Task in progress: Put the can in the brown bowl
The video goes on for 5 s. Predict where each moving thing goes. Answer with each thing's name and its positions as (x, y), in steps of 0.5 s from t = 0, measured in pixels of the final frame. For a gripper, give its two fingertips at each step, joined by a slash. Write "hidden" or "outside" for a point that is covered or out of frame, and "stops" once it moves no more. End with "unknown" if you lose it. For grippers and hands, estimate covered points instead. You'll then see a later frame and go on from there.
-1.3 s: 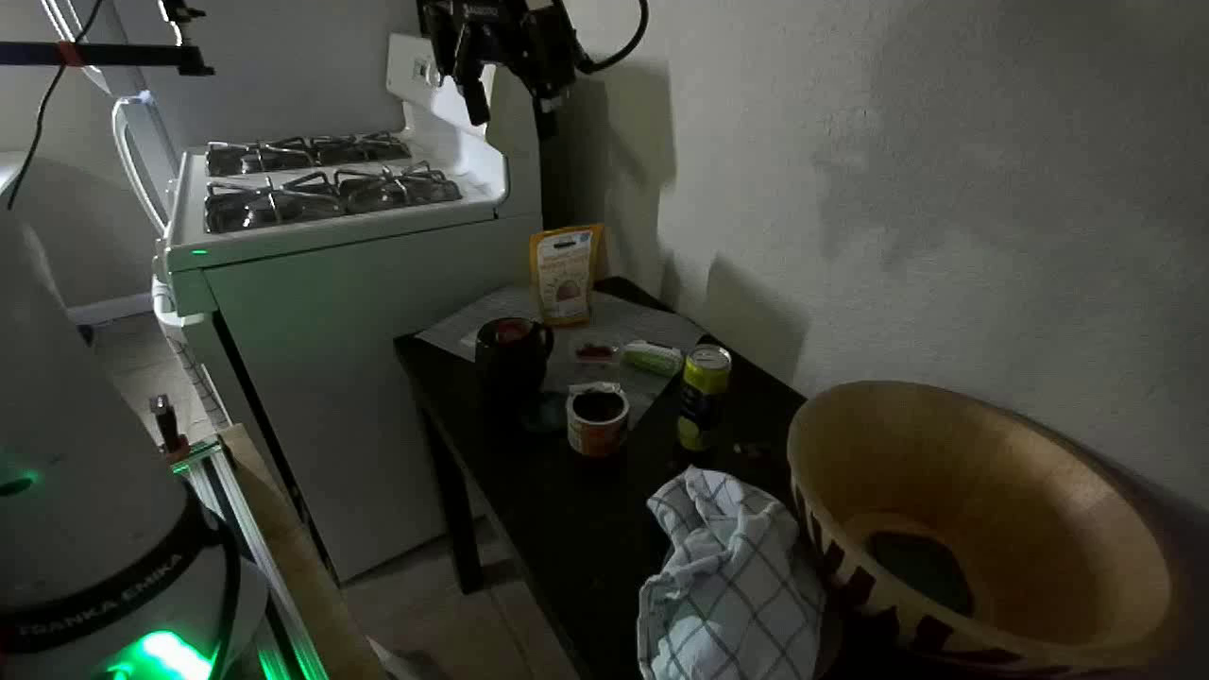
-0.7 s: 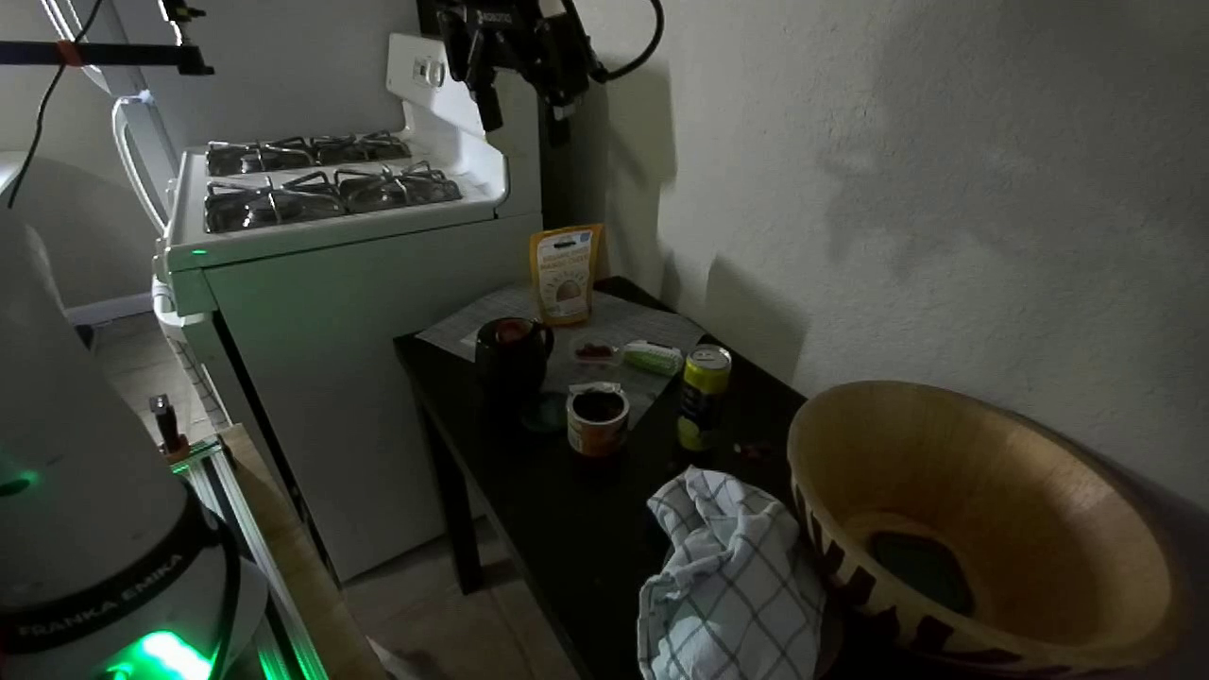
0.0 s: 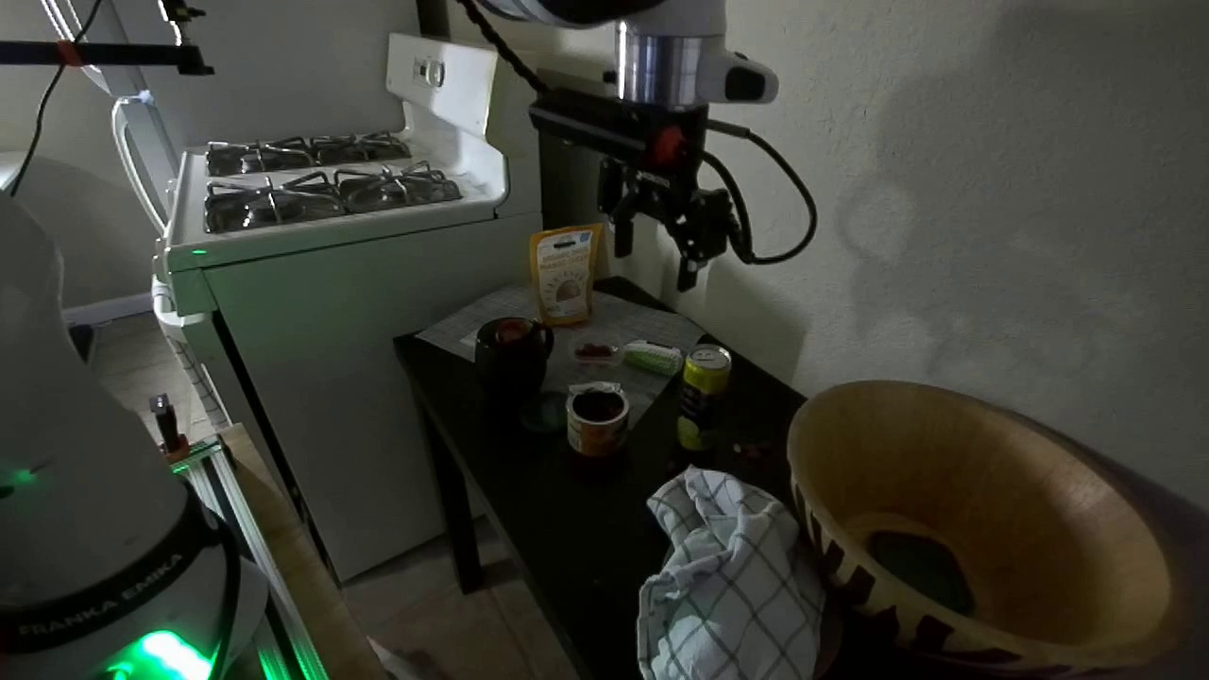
yellow and blue drink can: (703, 399) (703, 399) (703, 399) (703, 399) (700, 392) (694, 379) (707, 361) (840, 309) (929, 405) (950, 462) (951, 478)
gripper: (684, 286)/(624, 256) (716, 339)/(662, 307) (711, 350)/(661, 316) (719, 376)/(679, 339) (722, 386)/(688, 351) (721, 387)/(697, 363) (719, 347)/(688, 322) (871, 270)/(818, 240) (1033, 405)/(965, 358) (982, 475)/(939, 429) (989, 477)/(954, 432)

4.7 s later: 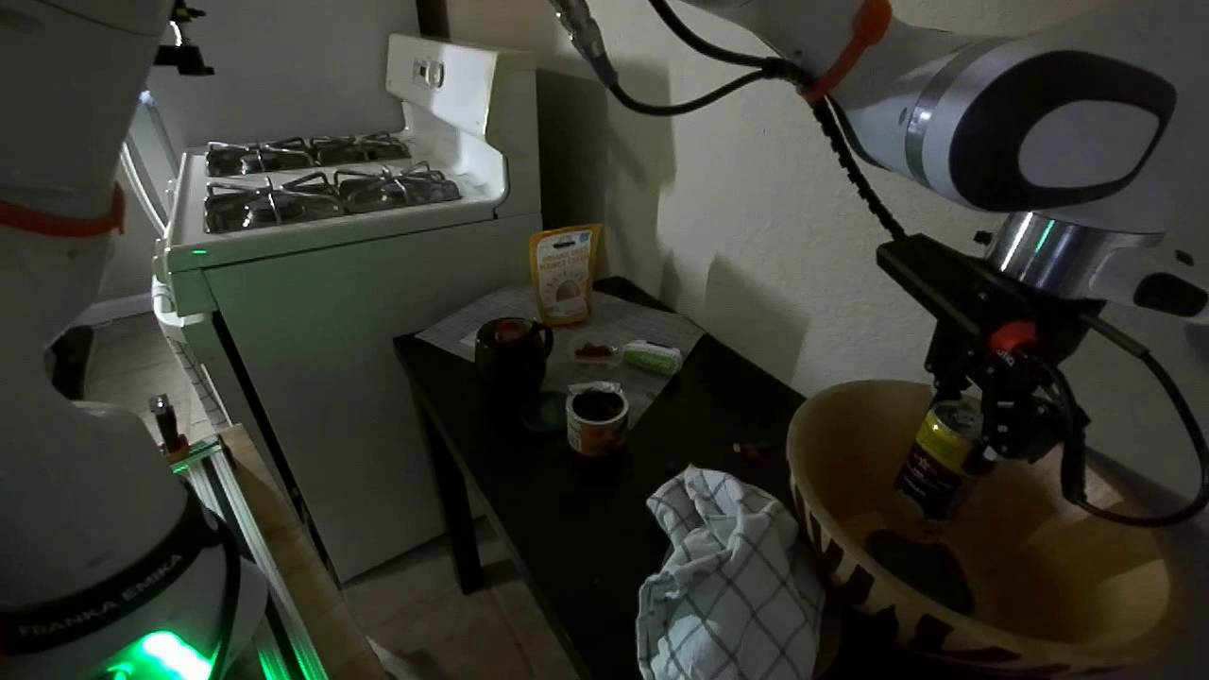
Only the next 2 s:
yellow and blue drink can: (943, 465) (957, 490) (939, 521) stops
gripper: (977, 473)/(940, 429) (990, 496)/(958, 451) (976, 524)/(948, 474) (1031, 474)/(974, 404) (932, 366)/(858, 306)

